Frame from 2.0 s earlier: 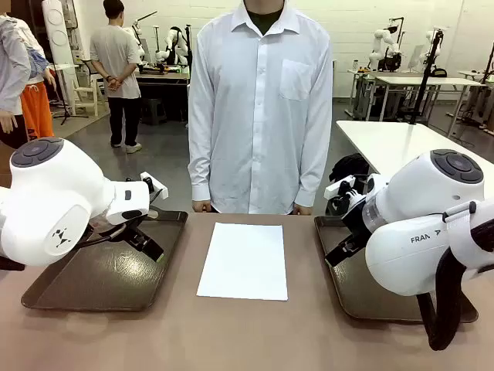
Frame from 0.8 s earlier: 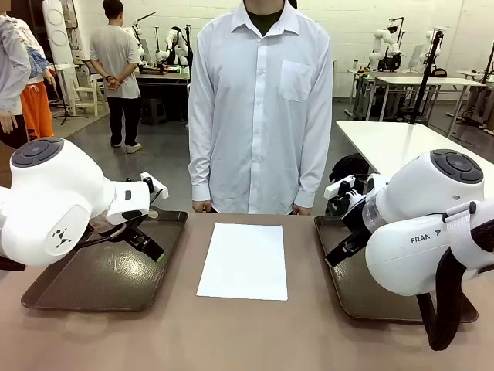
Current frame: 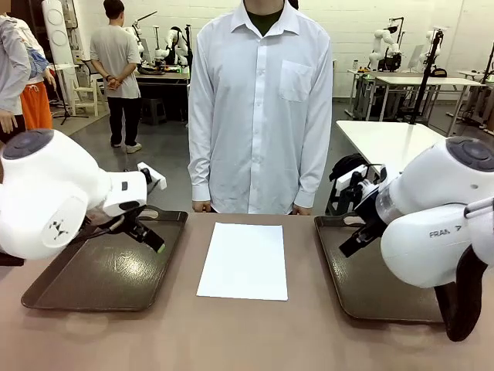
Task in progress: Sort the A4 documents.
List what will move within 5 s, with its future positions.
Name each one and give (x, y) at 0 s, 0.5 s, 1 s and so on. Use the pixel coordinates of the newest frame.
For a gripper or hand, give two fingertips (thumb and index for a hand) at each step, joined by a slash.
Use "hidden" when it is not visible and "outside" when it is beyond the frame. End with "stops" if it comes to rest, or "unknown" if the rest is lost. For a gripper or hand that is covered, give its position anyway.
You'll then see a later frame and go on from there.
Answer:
white A4 sheet: (245, 259) (245, 259) (245, 259) (245, 259) (245, 259) (245, 259) (245, 259) (245, 259) (243, 259) (244, 253) (261, 197)
hand on the left: (208, 212)/(203, 217) (208, 212)/(203, 217) (208, 212)/(203, 217) (208, 212)/(203, 217) (209, 212)/(203, 217) (210, 211)/(204, 217) (212, 197)/(206, 205) (215, 202)/(208, 209) (219, 223)/(209, 226) (216, 215)/(210, 218) (226, 182)/(221, 187)
hand on the right: (295, 214)/(300, 220) (295, 214)/(300, 220) (295, 214)/(300, 220) (295, 214)/(300, 220) (295, 214)/(300, 219) (296, 213)/(300, 219) (289, 202)/(292, 207) (287, 197)/(288, 202) (287, 198)/(289, 203) (283, 204)/(282, 211) (290, 178)/(296, 188)
robot's left gripper: (161, 249)/(136, 232) (152, 205)/(131, 186) (90, 187)/(78, 168) (72, 172)/(63, 149) (88, 174)/(79, 151) stops
robot's right gripper: (368, 234)/(343, 253) (391, 199)/(364, 213) (450, 172)/(422, 183) (458, 170)/(434, 177) (458, 174)/(435, 181) stops

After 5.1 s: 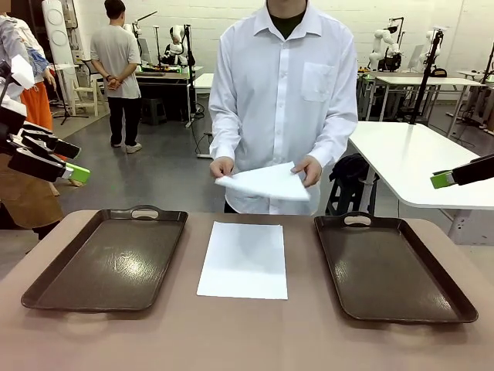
white A4 sheet: (265, 183) (270, 168) (262, 167) (253, 167) (244, 172) (238, 177) (235, 181) (232, 179) (228, 180) (231, 181) (235, 182)
hand on the left: (228, 175)/(224, 179) (237, 162)/(247, 172) (237, 164)/(239, 171) (237, 165)/(232, 170) (230, 166)/(223, 170) (225, 168)/(217, 171) (222, 171)/(214, 173) (216, 169)/(208, 171) (213, 169)/(204, 171) (215, 171)/(207, 173) (218, 171)/(209, 174)
hand on the right: (293, 172)/(299, 182) (294, 171)/(286, 175) (289, 169)/(280, 175) (284, 168)/(275, 174) (340, 189)/(351, 203) (366, 199)/(386, 216) (361, 197)/(381, 215) (355, 199)/(375, 216) stops
robot's right gripper: (458, 174)/(435, 182) (458, 174)/(435, 182) (458, 174)/(435, 182) (458, 174)/(435, 182) (458, 174)/(435, 182) (458, 174)/(435, 182) (458, 174)/(435, 182) (454, 179)/(431, 184) (393, 212)/(372, 205) (341, 205)/(325, 187) (309, 215)/(301, 191)

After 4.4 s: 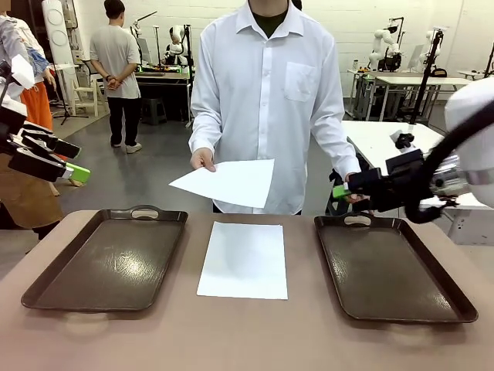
white A4 sheet: (231, 181) (234, 182) (237, 183) (240, 184) (242, 185) (242, 185) (242, 185) (240, 185) (240, 187) (240, 188) (240, 195)
robot's right gripper: (350, 208)/(332, 192) (315, 212)/(307, 189) (293, 202)/(287, 176) (286, 203)/(283, 176) (276, 206)/(272, 179) (272, 202)/(270, 174) (265, 199)/(264, 171) (257, 196)/(256, 177) (254, 190)/(254, 184) stops

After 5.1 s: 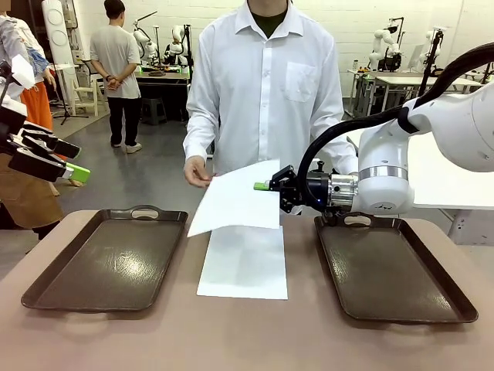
white A4 sheet: (240, 197) (244, 199) (248, 201) (253, 199) (283, 198) (328, 222) (350, 237) (366, 251) (385, 260) (377, 262) (385, 267)
hand on the left: (211, 179)/(207, 185) (210, 195)/(206, 201) (210, 211)/(205, 217) stops
robot's right gripper: (254, 188)/(254, 188) (255, 188)/(255, 188) (255, 188)/(255, 188) (255, 187)/(255, 187) (293, 186)/(293, 186) (335, 203)/(335, 203) (355, 219)/(355, 219) (374, 231)/(374, 230) (392, 242)/(391, 242) (384, 245)/(384, 244) (398, 254)/(398, 254)

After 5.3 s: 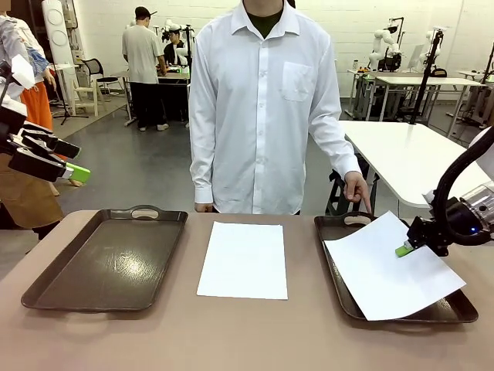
white A4 sheet: (388, 267) (388, 260) (380, 261) (377, 262) (379, 263) stops
hand on the right: (350, 197)/(370, 214) (350, 197)/(370, 214) (350, 197)/(370, 214) (350, 197)/(370, 214) (350, 197)/(370, 214) (341, 197)/(358, 211) (317, 196)/(327, 204) (303, 210)/(307, 214) stops
robot's right gripper: (399, 256)/(399, 256) (399, 248)/(399, 248) (388, 251)/(388, 251) (390, 253)/(389, 251) (400, 258)/(387, 246) (421, 252)/(399, 234) (428, 250)/(403, 233) (427, 250)/(404, 233) (428, 250)/(404, 233) (428, 248)/(404, 232) (418, 178)/(399, 171)

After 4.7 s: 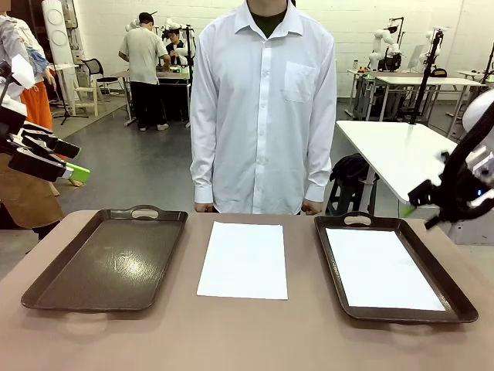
white A4 sheet: (245, 259) (245, 259) (245, 259) (245, 259) (245, 259) (245, 259) (244, 258) (244, 249) (252, 213) (257, 190) (260, 185)
hand on the left: (210, 212)/(205, 217) (210, 212)/(205, 217) (210, 212)/(205, 217) (210, 212)/(205, 217) (213, 203)/(208, 208) (217, 202)/(211, 207) (224, 226)/(210, 228) (216, 215)/(211, 216) (225, 190)/(219, 192) (218, 178)/(209, 183) (185, 185)/(170, 197)
hand on the right: (303, 210)/(306, 215) (303, 210)/(306, 215) (303, 210)/(306, 215) (303, 210)/(306, 215) (300, 203)/(304, 208) (295, 197)/(299, 204) (285, 201)/(287, 207) (287, 203)/(289, 210) (286, 190)/(292, 195) (287, 182)/(295, 186) (289, 180)/(299, 184)
robot's right gripper: (425, 226)/(402, 213) (416, 161)/(402, 157) (420, 160)/(421, 168) (423, 164)/(424, 173) stops

